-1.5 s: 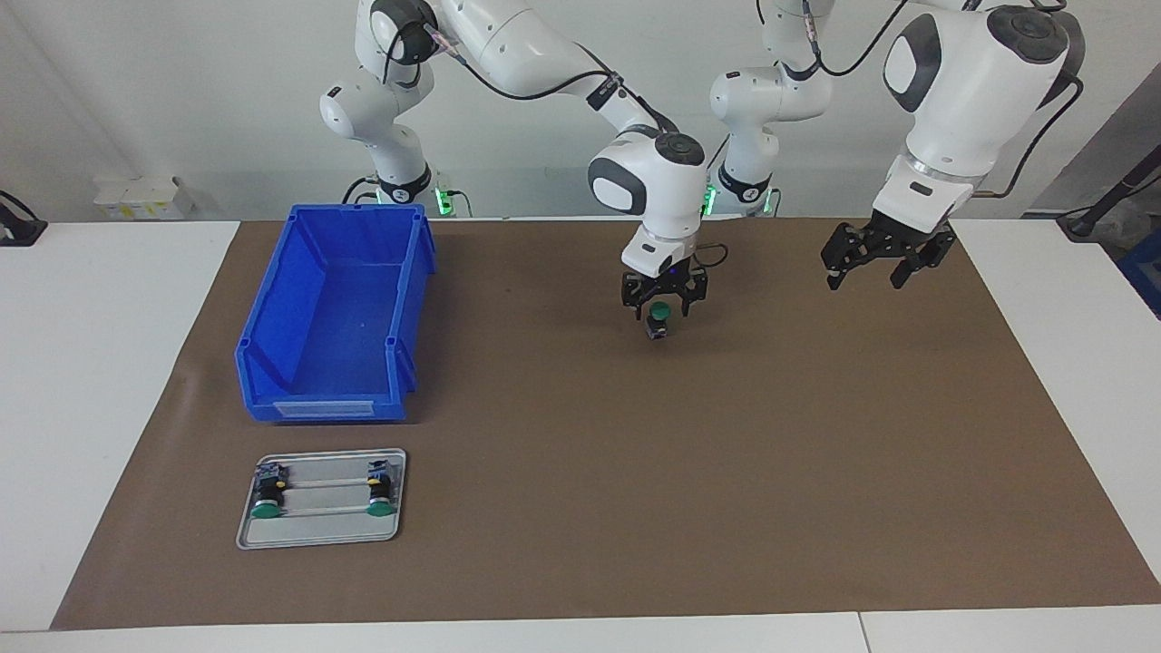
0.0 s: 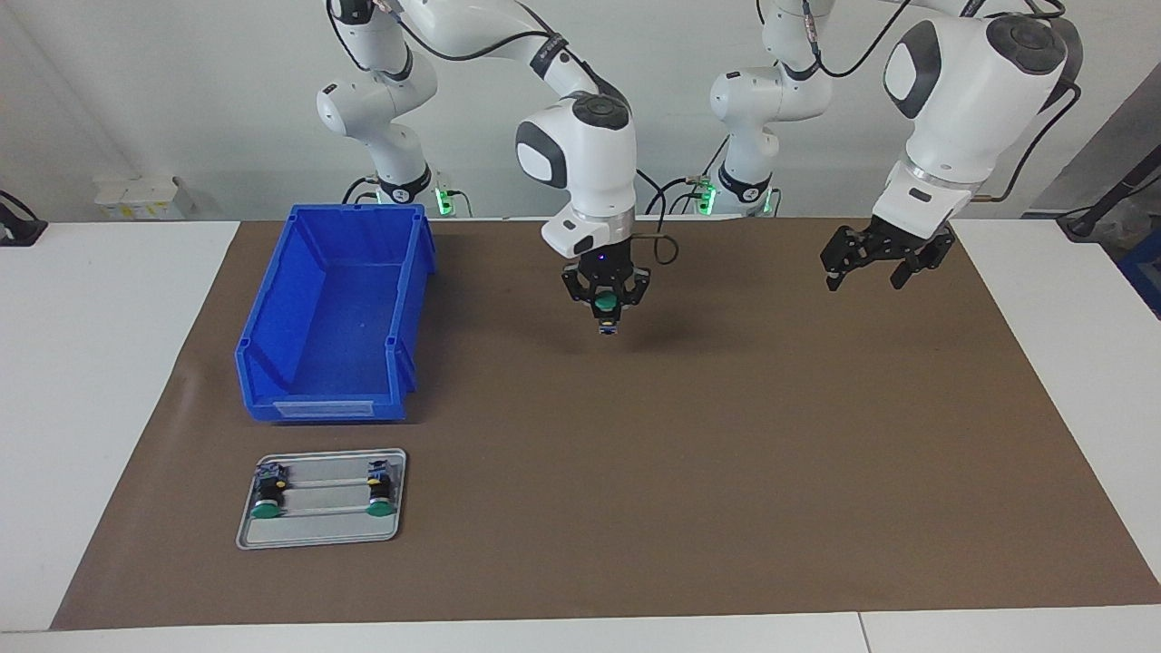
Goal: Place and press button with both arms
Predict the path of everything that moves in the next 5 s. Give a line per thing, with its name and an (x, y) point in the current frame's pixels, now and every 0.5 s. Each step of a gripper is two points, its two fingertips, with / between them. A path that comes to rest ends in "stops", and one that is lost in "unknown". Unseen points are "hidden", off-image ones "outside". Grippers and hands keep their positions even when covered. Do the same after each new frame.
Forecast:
green push button: (606, 314) (495, 315) (407, 320) (345, 335) (322, 360) (332, 371) stops
robot's right gripper: (599, 317)/(618, 318) (490, 316)/(510, 320) (398, 319)/(418, 323) (328, 333)/(348, 335) (317, 362)/(337, 363) (330, 380)/(349, 381) (321, 379)/(356, 380) (291, 348)/(346, 350) (254, 289)/(317, 292) (234, 260)/(300, 263) (240, 260)/(306, 262)

